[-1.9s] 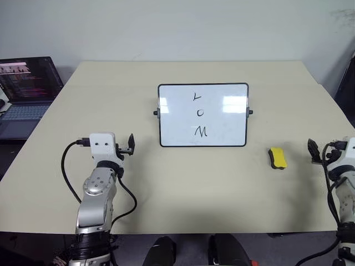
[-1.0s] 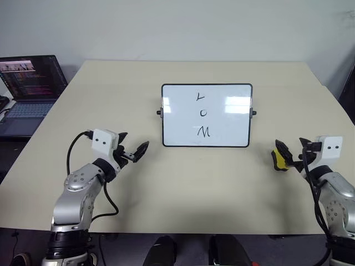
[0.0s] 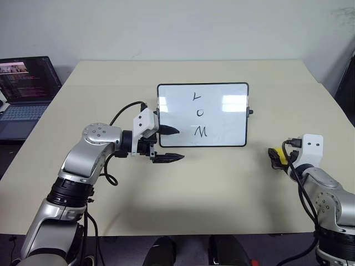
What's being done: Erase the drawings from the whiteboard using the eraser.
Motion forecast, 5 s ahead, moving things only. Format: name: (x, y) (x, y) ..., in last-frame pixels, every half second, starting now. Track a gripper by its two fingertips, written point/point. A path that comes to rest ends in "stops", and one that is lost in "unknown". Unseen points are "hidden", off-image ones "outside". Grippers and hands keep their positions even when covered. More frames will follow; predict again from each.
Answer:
yellow and black eraser: (277, 158) (277, 158) (279, 157) (251, 130) (213, 103) (194, 94) (186, 99) hidden (189, 95) (188, 102) (195, 96)
left gripper: (185, 156)/(180, 132) (184, 159)/(179, 135) (183, 161)/(177, 136) (173, 132)/(159, 114) (171, 125)/(154, 108) (171, 121)/(153, 105) (172, 121)/(154, 105) (172, 121)/(154, 105) (172, 121)/(155, 105) (172, 120)/(155, 104) (171, 122)/(154, 108)
right gripper: (268, 149)/(290, 148) (270, 149)/(285, 148) (271, 149)/(283, 147) (240, 126)/(253, 120) (204, 101)/(215, 94) (185, 93)/(195, 84) (178, 100)/(188, 90) (178, 99)/(187, 90) (180, 97)/(189, 88) (180, 103)/(190, 93) (187, 97)/(196, 87)

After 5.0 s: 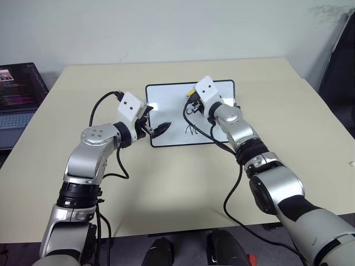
yellow and black eraser: (195, 96) (183, 104) (194, 98) (200, 96) (200, 98) (198, 100) (197, 102) (194, 104) (196, 106) (195, 112) (197, 111)
left gripper: (171, 122)/(154, 108) (173, 122)/(155, 108) (172, 123)/(154, 108) (166, 125)/(148, 112) (164, 127)/(146, 115) (163, 129)/(145, 117) (163, 131)/(144, 119) stops
right gripper: (187, 97)/(196, 87) (175, 105)/(184, 95) (186, 98)/(196, 89) (190, 95)/(201, 87) (189, 97)/(200, 89) (188, 99)/(197, 91) (187, 101)/(195, 93) (186, 104)/(193, 95) (188, 106)/(195, 97) (187, 113)/(194, 103) (189, 112)/(196, 103)

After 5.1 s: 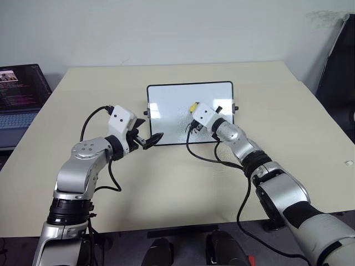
yellow and black eraser: (197, 110) (199, 98) (187, 103) (205, 111) (221, 147) (209, 125) (195, 112) (185, 134) (193, 119) (189, 133) (191, 120)
left gripper: (164, 133)/(146, 120) (166, 134)/(148, 121) (167, 135)/(149, 122) (159, 136)/(140, 124) (151, 146)/(133, 134) (154, 144)/(135, 130) (158, 144)/(140, 130) (155, 150)/(139, 135) (158, 159)/(143, 143) (158, 163)/(145, 146) (162, 161)/(148, 144)
right gripper: (189, 111)/(196, 102) (191, 98)/(199, 89) (179, 104)/(186, 94) (193, 110)/(203, 101) (209, 148)/(216, 138) (197, 125)/(205, 115) (186, 112)/(192, 103) (176, 135)/(180, 125) (184, 120)/(189, 110) (180, 134)/(184, 124) (181, 120)/(187, 111)

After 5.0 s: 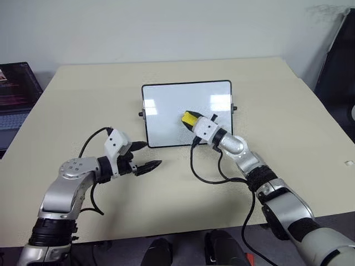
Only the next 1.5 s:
yellow and black eraser: (191, 120) (245, 129) (258, 147) (260, 150)
left gripper: (162, 161)/(148, 144) (187, 147)/(177, 126) (207, 169)/(204, 144) (209, 171)/(207, 145)
right gripper: (181, 120)/(187, 111) (235, 127)/(246, 120) (251, 141)/(263, 138) (249, 144)/(267, 140)

